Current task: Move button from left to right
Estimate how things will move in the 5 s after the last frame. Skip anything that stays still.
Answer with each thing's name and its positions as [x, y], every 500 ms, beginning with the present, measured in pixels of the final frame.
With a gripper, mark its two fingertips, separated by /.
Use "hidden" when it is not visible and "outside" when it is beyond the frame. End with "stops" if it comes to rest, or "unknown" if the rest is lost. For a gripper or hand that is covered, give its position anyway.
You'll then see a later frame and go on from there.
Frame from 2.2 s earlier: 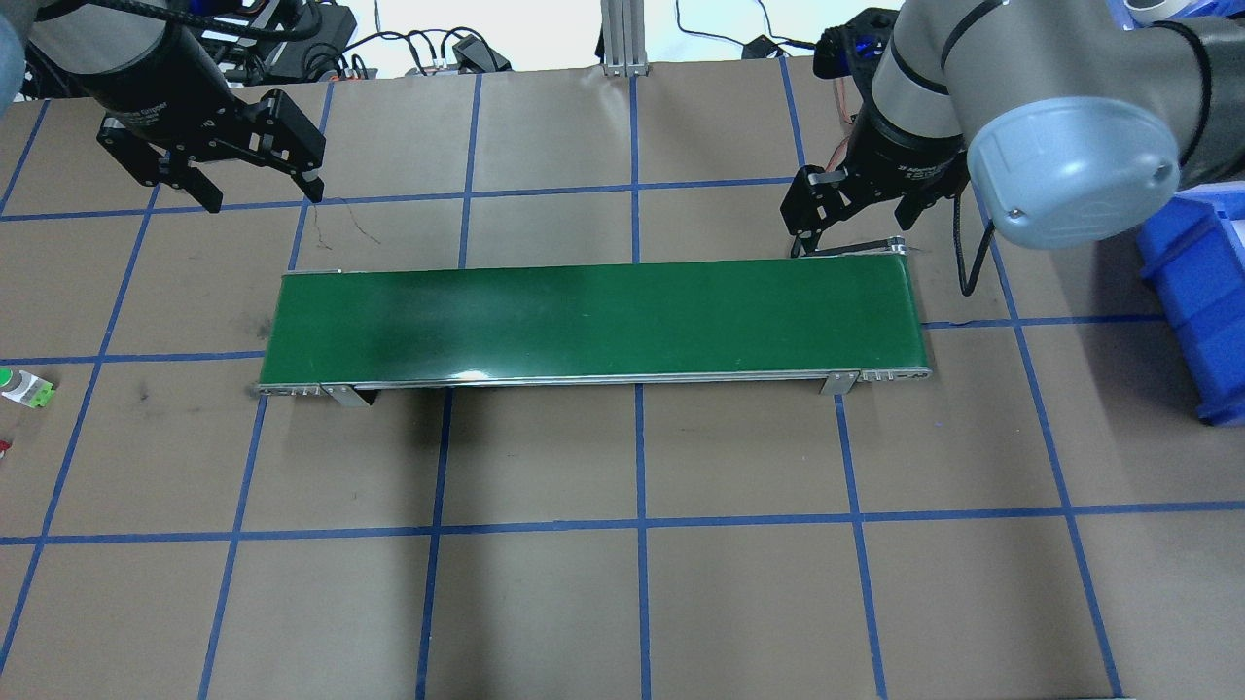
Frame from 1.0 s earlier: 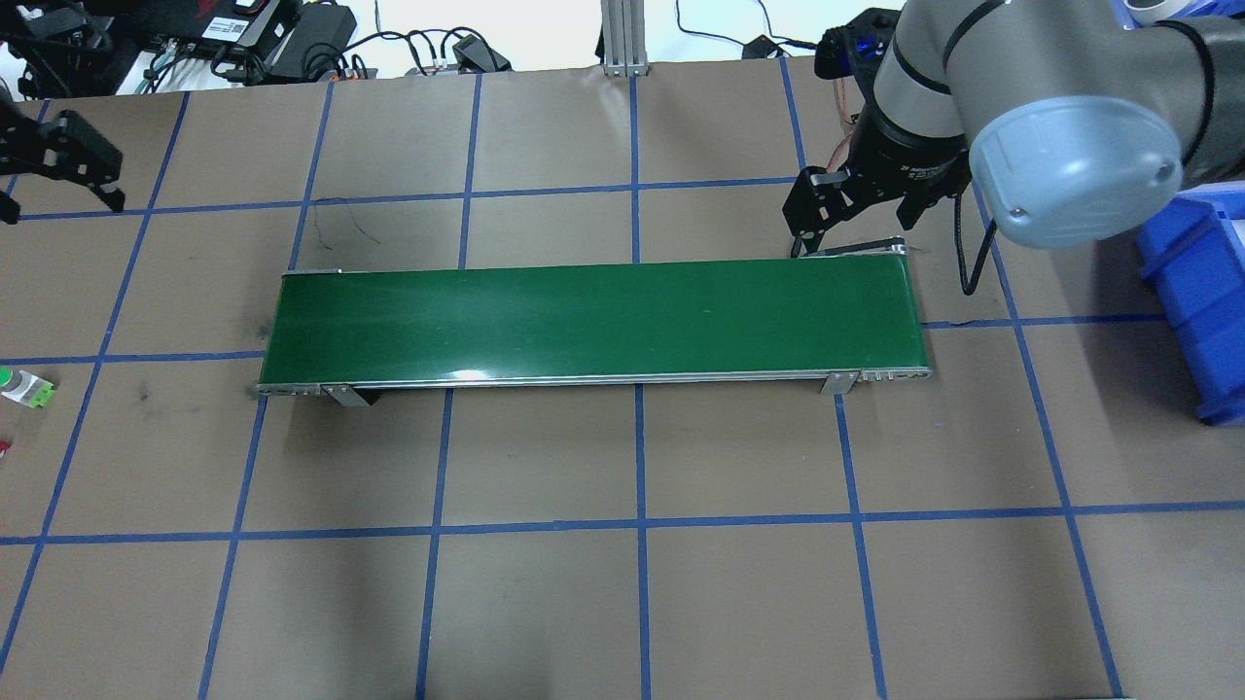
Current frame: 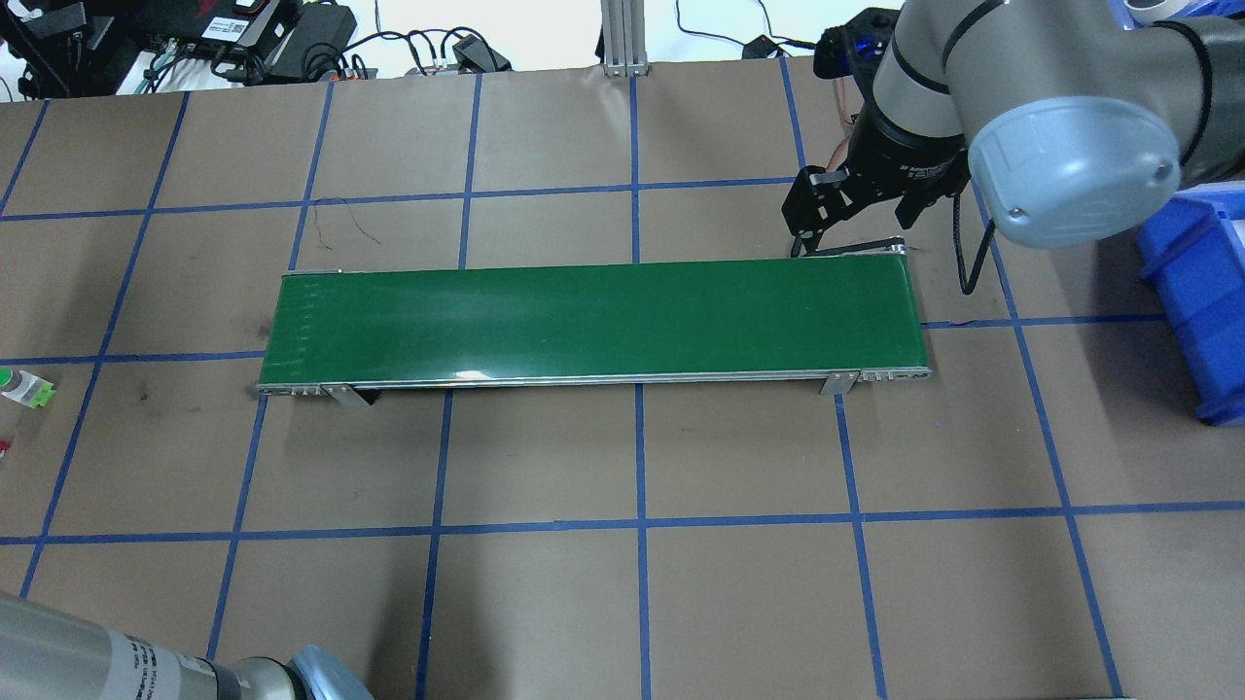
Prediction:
green push button: [23, 387] [23, 387] [23, 387] [24, 388] [25, 387] [16, 369] [22, 308] [105, 231] [214, 247] [268, 291] [287, 307]
robot's left gripper: outside outside outside/[5, 388] outside/[24, 397] [22, 402]/[22, 402] [7, 392]/[7, 392] outside [100, 238]/[100, 238] [217, 252]/[217, 252] [268, 311]/[268, 311] [257, 317]/[302, 317]

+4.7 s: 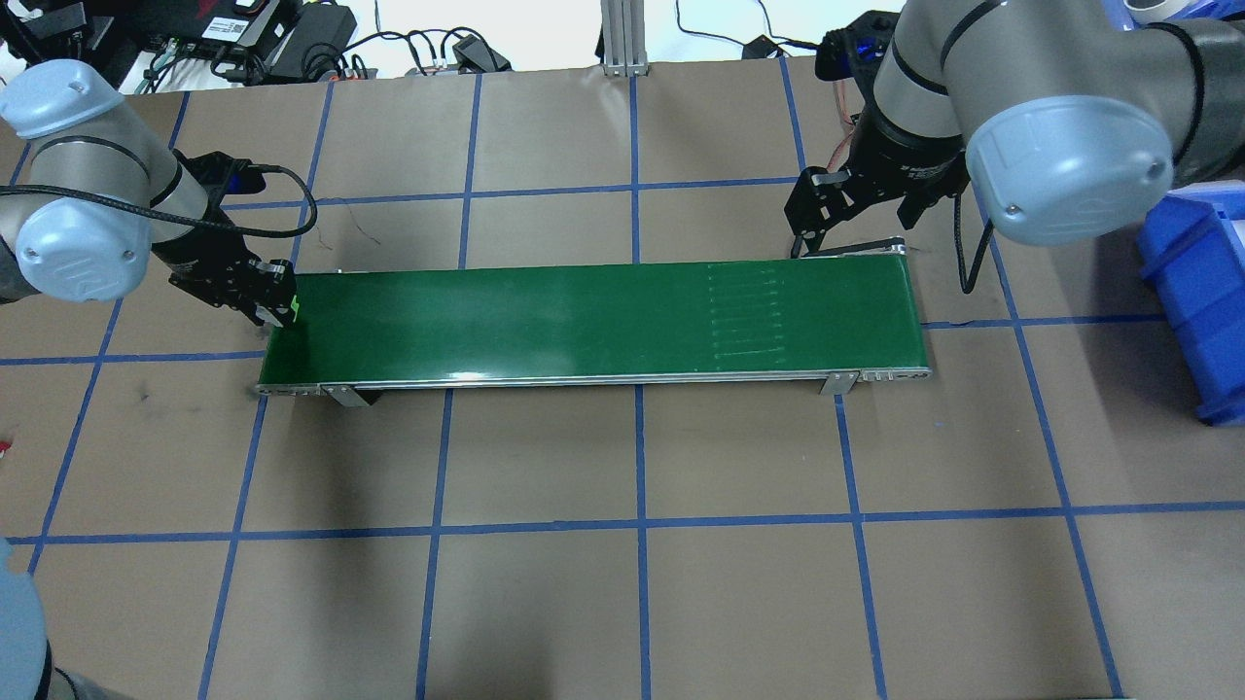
green push button: [278, 305] [298, 308] [338, 311] [381, 311] [432, 308] [484, 306] [535, 305] [589, 303] [642, 302] [694, 300] [731, 298]
robot's left gripper: [274, 319]/[274, 319] [245, 313]/[311, 314] [266, 307]/[336, 302] [250, 313]/[334, 298] [170, 237]/[268, 223] [137, 231]/[243, 221] [184, 228]/[282, 210] [199, 226]/[294, 206] stops
robot's right gripper: [812, 244]/[902, 223] [816, 240]/[906, 221] [827, 239]/[917, 221] [829, 238]/[918, 219] [827, 209]/[918, 190] [781, 208]/[868, 211] [703, 225]/[781, 245] [664, 243]/[737, 272] [651, 259]/[719, 294] [662, 277]/[710, 302] [724, 313]/[724, 313]

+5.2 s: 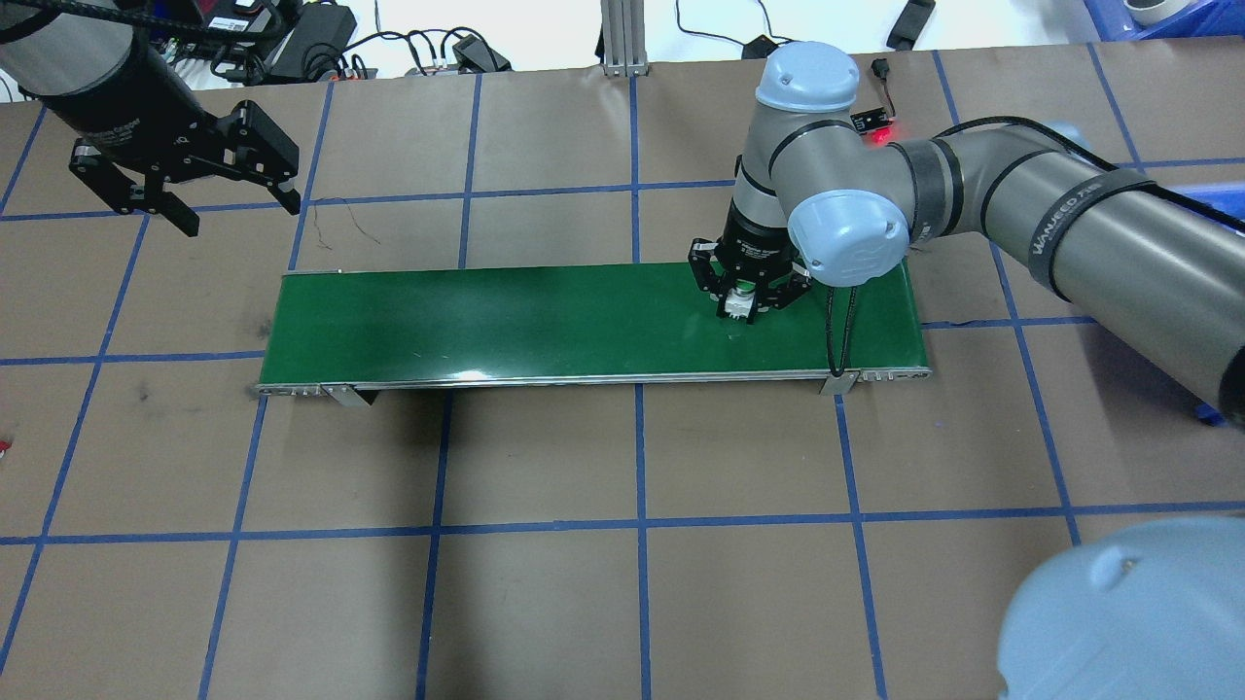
green push button: [741, 297] [779, 269] [998, 210] hidden hidden hidden hidden hidden hidden hidden hidden
robot's right gripper: [733, 316]/[733, 316] [774, 284]/[774, 284] [991, 230]/[991, 230] [1239, 242]/[1239, 242] outside outside outside outside outside outside outside

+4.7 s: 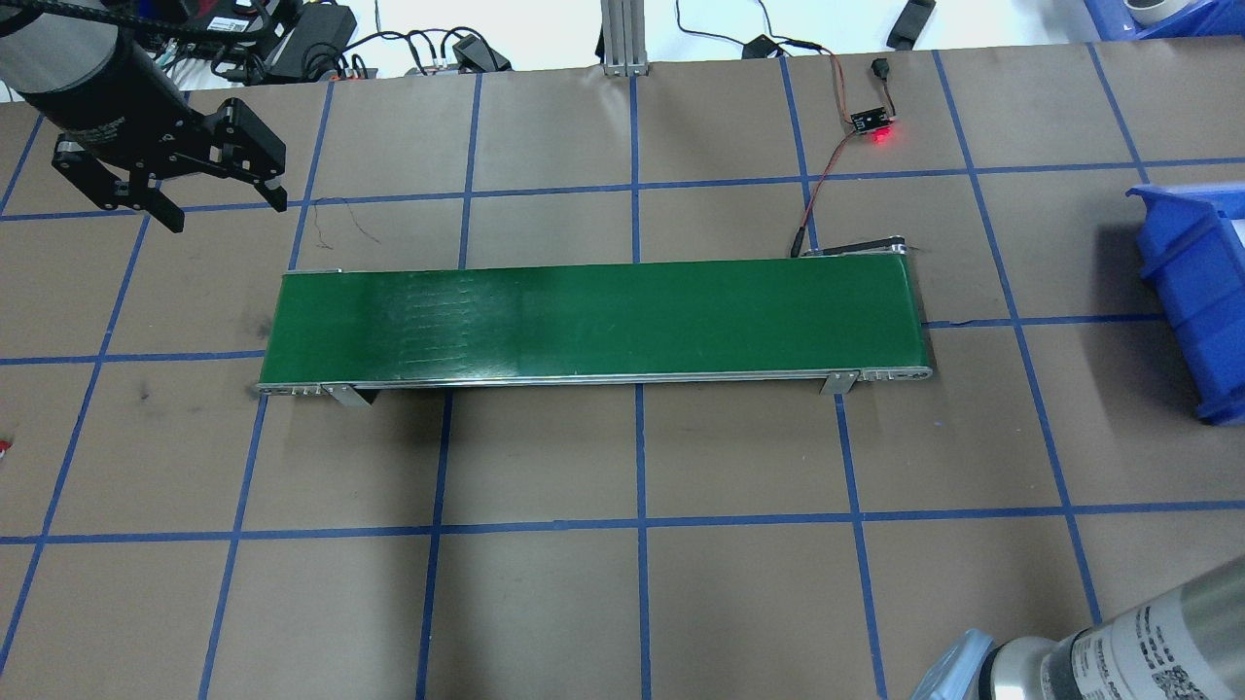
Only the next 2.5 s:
robot's right gripper: outside outside [1102, 165]/[1205, 150] [902, 163]/[1009, 153] [815, 186]/[922, 179] [812, 189]/[918, 181]

